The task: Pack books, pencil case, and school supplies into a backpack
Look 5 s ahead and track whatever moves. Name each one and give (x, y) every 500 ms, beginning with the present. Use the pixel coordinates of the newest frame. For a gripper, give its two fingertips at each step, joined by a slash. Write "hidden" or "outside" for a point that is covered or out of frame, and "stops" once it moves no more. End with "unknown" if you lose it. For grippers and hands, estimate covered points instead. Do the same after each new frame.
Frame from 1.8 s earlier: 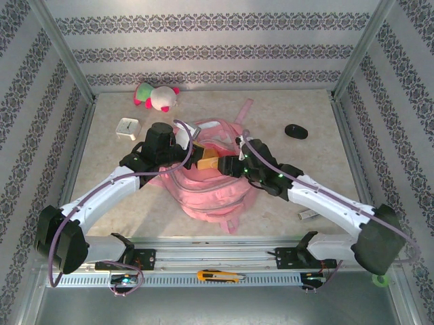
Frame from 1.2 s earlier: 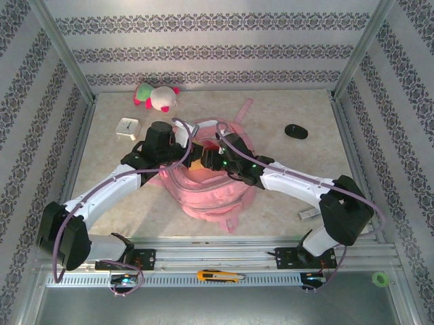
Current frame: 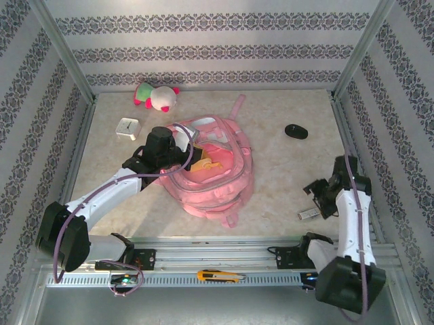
small gray-white rectangular box: (313, 213) (313, 213) (311, 211) (286, 189) (241, 181) (218, 171) (215, 168) (215, 169) (212, 167) (209, 162) hidden
robot's left gripper: (205, 150)/(206, 151) (206, 151)/(207, 152) (206, 151)/(207, 152) (206, 151)/(207, 152) (207, 151)/(208, 151) (207, 150)/(208, 151) (208, 151)/(208, 151) (208, 151)/(209, 151) (208, 151)/(209, 151) (207, 148)/(212, 153) (209, 158)/(210, 160)
robot's right gripper: (308, 194)/(319, 209) (305, 207)/(315, 222) (305, 209)/(311, 216) (278, 179)/(285, 184) (221, 174)/(229, 179) (214, 163)/(225, 173) (216, 159)/(220, 163) (219, 165)/(225, 172) (215, 167)/(218, 170) (215, 162)/(222, 169) (226, 164)/(230, 168)

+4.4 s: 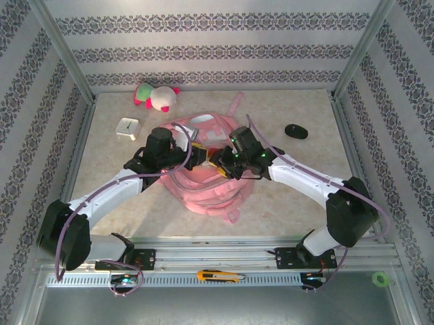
pink backpack: (204, 164) (203, 163) (201, 163) (201, 162) (201, 162) (201, 162) (201, 162) (200, 161) (199, 160) (198, 159) (197, 157)
robot's left gripper: (207, 150)/(211, 153) (209, 152)/(211, 155) (213, 182)/(214, 183) (211, 184)/(213, 186) (184, 163)/(193, 165) (171, 172)/(180, 170) (173, 161)/(179, 172) (177, 176)/(179, 188) (183, 182)/(183, 183) (191, 189)/(191, 189) (205, 191)/(206, 192)
robot's right gripper: (211, 161)/(218, 168) (226, 165)/(231, 170) (221, 167)/(225, 171) (223, 173)/(231, 178) (226, 168)/(239, 177) (230, 196)/(240, 203) (236, 194)/(238, 195) (235, 192)/(236, 193) (235, 189)/(236, 189) (233, 178)/(233, 178) (231, 168)/(231, 168)

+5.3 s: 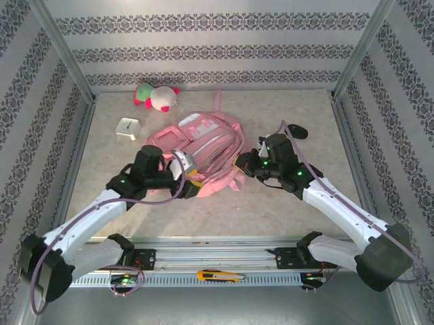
pink backpack: (198, 154) (198, 153) (199, 152) (204, 157) (207, 163) (206, 163) stops
robot's left gripper: (199, 174)/(204, 187) (189, 164)/(192, 180) (195, 167)/(196, 168) (197, 169)/(197, 169) (200, 176)/(200, 176) (202, 175)/(202, 175) (202, 175)/(202, 175) (200, 177)/(200, 177) (202, 175)/(204, 188) (209, 175)/(211, 184) (209, 180)/(209, 181)
robot's right gripper: (235, 161)/(235, 161) (234, 154)/(235, 154) (235, 151)/(235, 151) (243, 152)/(249, 157) (225, 165)/(232, 161) (202, 178)/(208, 173) (207, 176)/(207, 176) (216, 177)/(216, 177) (219, 182)/(219, 182) (218, 182)/(218, 182) (225, 178)/(225, 178)

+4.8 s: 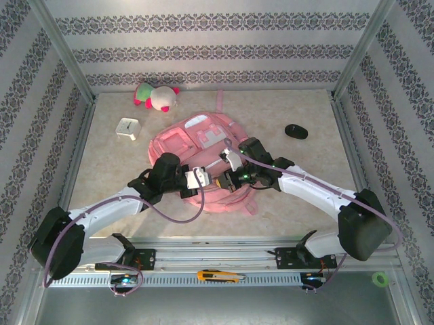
robot's left gripper: (209, 180)/(209, 181) (203, 182)/(203, 182) (214, 177)/(216, 193) (217, 175)/(220, 192) (215, 183)/(215, 183) (214, 180)/(214, 180) (214, 180)/(214, 180) (215, 172)/(220, 187) (216, 178)/(216, 178) (208, 179)/(208, 179) (212, 174)/(216, 192)
robot's right gripper: (218, 181)/(218, 181) (239, 172)/(239, 172) (240, 173)/(240, 173) (239, 177)/(241, 176) (236, 181)/(240, 178) (223, 188)/(229, 182) (218, 190)/(223, 186) (222, 185)/(222, 185) (230, 181)/(230, 181) (241, 172)/(241, 172) (239, 173)/(239, 173)

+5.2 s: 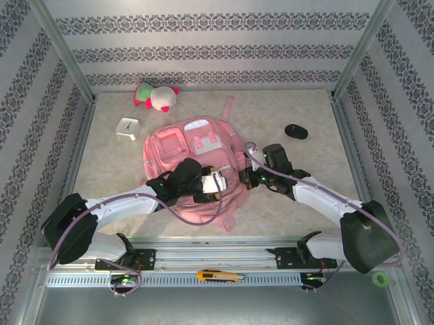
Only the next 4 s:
pink backpack: (197, 169) (197, 169) (194, 168) (192, 167) (199, 166) (207, 165) (213, 164) stops
robot's left gripper: (219, 176)/(222, 195) (223, 182)/(223, 182) (221, 181)/(222, 194) (172, 153)/(189, 158) (164, 170)/(177, 168) (183, 152)/(196, 152) (146, 135)/(171, 135) (132, 159)/(156, 160) (126, 148)/(149, 147)
robot's right gripper: (238, 173)/(238, 173) (237, 169)/(237, 169) (230, 162)/(234, 161) (221, 143)/(233, 141) (224, 166)/(234, 165) (236, 172)/(247, 174) (268, 146)/(291, 149) (278, 157)/(301, 156) (280, 148)/(302, 147)

